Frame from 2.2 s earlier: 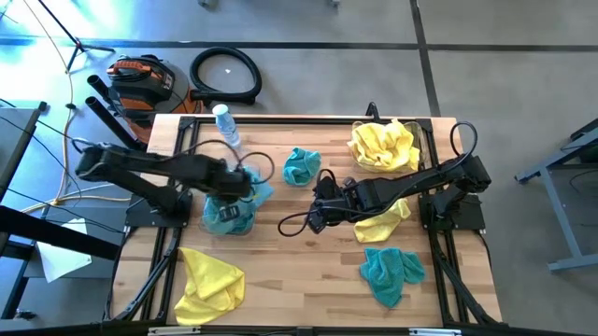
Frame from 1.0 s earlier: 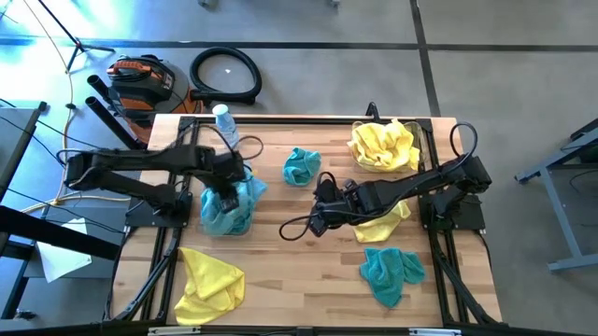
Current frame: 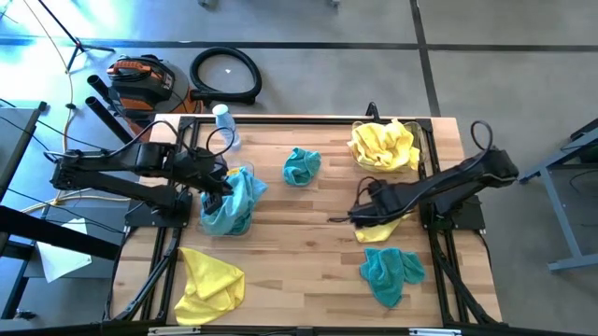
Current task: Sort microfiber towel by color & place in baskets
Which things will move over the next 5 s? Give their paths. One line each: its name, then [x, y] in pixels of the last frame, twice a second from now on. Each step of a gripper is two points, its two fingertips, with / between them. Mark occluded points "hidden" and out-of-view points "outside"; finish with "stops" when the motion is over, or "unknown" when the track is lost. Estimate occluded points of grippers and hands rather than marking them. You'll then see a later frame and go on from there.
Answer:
crumpled yellow towel: [381, 218] [377, 217] [373, 215] [368, 184] [371, 151] [378, 145] [381, 147] stops
robot's left gripper: [232, 189]/[233, 193] [232, 188]/[233, 192] [232, 187]/[233, 191] [233, 186]/[234, 190] [234, 183]/[234, 187] [234, 181]/[235, 185] [234, 181]/[235, 185] [234, 181]/[235, 185] [234, 181]/[235, 185] [233, 191]/[234, 195] [230, 211]/[230, 215]
robot's right gripper: [375, 210]/[381, 209] [378, 214]/[390, 213] [380, 214]/[381, 214] [368, 181]/[368, 181] [390, 138]/[390, 138] [377, 142]/[377, 142] [376, 156]/[377, 156] [377, 149]/[384, 149] [389, 147]/[395, 148] [377, 167]/[378, 167] [363, 197]/[363, 197]

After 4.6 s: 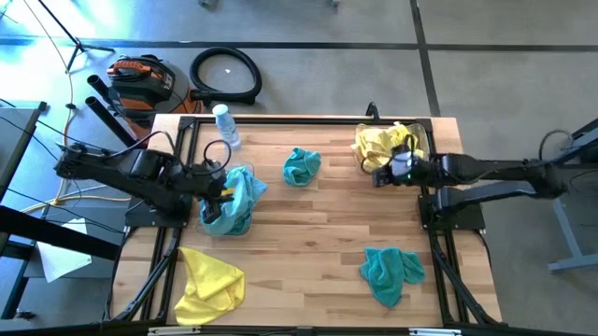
teal towel: [391, 273] [391, 273] [391, 273] [387, 271] [360, 253] [327, 226] [311, 214] [306, 210] [279, 192] [221, 175] [224, 189]
robot's left gripper: [233, 195]/[234, 199] [229, 216]/[229, 220] [229, 229]/[228, 233] [229, 228]/[229, 233] [253, 215]/[254, 219] [280, 205]/[284, 218] [308, 198]/[311, 215] [310, 200]/[311, 205] [280, 185]/[280, 185] [216, 162]/[216, 162] [213, 176]/[213, 176]
robot's right gripper: [375, 172]/[375, 172] [364, 207]/[364, 207] [382, 251]/[386, 249] [385, 266]/[394, 264] [362, 243]/[363, 242] [329, 213]/[329, 213] [310, 204]/[310, 204] [308, 197]/[308, 197] [313, 205]/[314, 199] [318, 199]/[320, 193] [318, 198]/[321, 192]

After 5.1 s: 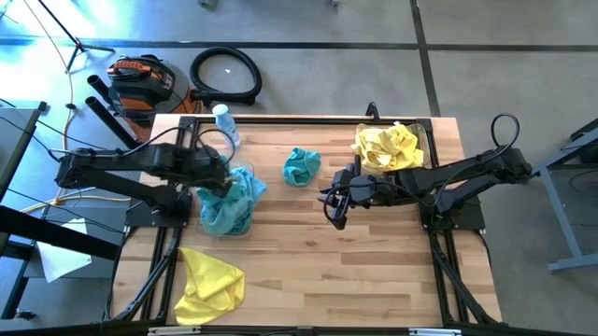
large yellow towel: [208, 287] [208, 287] [208, 287] [208, 287] [208, 287] [208, 287] [208, 287] [208, 287] [208, 287] [208, 287] [232, 274]
robot's left gripper: [216, 177]/[216, 177] [231, 182]/[231, 182] [232, 187]/[235, 188] [231, 178]/[237, 181] [224, 175]/[230, 178] [222, 195]/[228, 199] [218, 226]/[222, 233] [208, 258]/[211, 266] [213, 276]/[216, 285] [217, 279]/[219, 285] [233, 268]/[233, 268]
robot's right gripper: [318, 198]/[321, 192] [319, 198]/[321, 193] [321, 199]/[323, 193] [321, 199]/[323, 193] [321, 197]/[323, 192] [321, 196]/[324, 191] [321, 202]/[324, 197] [327, 213]/[330, 209] [325, 230]/[328, 227] [324, 239]/[327, 236] [324, 238]/[327, 234]

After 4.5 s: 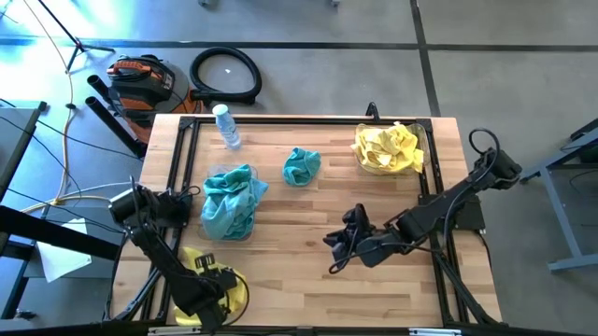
large yellow towel: [208, 287] [232, 274] [255, 261] [274, 247] [275, 230] [287, 206] [323, 176] [376, 144] stops
robot's left gripper: [217, 279]/[219, 285] [233, 268]/[233, 268] [257, 258]/[257, 258] [268, 243]/[268, 243] [282, 221]/[282, 221] [285, 205]/[286, 208] [268, 187]/[270, 193] [256, 165]/[258, 170] [246, 146]/[247, 151] stops
robot's right gripper: [324, 239]/[327, 236] [324, 238]/[327, 234] [290, 238]/[292, 231] [274, 243]/[278, 227] [276, 236]/[279, 218] [287, 215]/[287, 214] [330, 173]/[331, 172] [398, 134]/[398, 134] [413, 145]/[414, 145] [408, 151]/[410, 151] [407, 157]/[409, 157]

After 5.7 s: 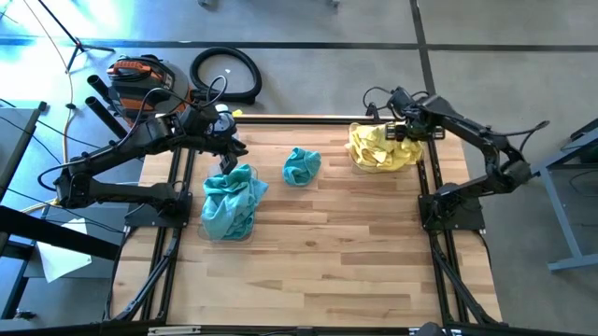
robot's right gripper: [405, 140]/[417, 140] [403, 141]/[415, 141] [398, 146]/[409, 145] [404, 135]/[415, 136] [410, 135]/[422, 135] [401, 138]/[413, 138] [400, 137]/[419, 136] [399, 134]/[418, 134] [410, 153]/[429, 153] [413, 143]/[433, 144] [385, 144]/[402, 144]

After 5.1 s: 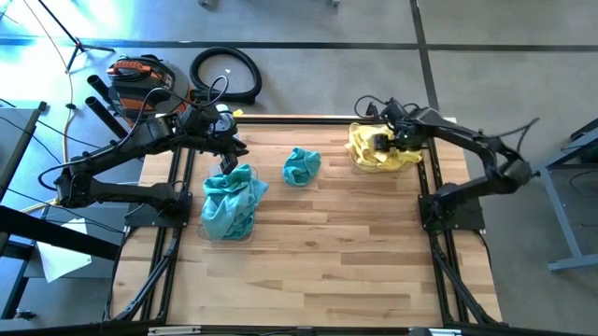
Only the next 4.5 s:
robot's right gripper: [386, 149]/[403, 148] [385, 156]/[402, 155] [386, 140]/[404, 140] [381, 137]/[398, 136] [377, 150]/[394, 148] [382, 138]/[400, 138] [391, 151]/[409, 153] [388, 160]/[405, 159] [388, 161]/[406, 160] [385, 151]/[403, 151]

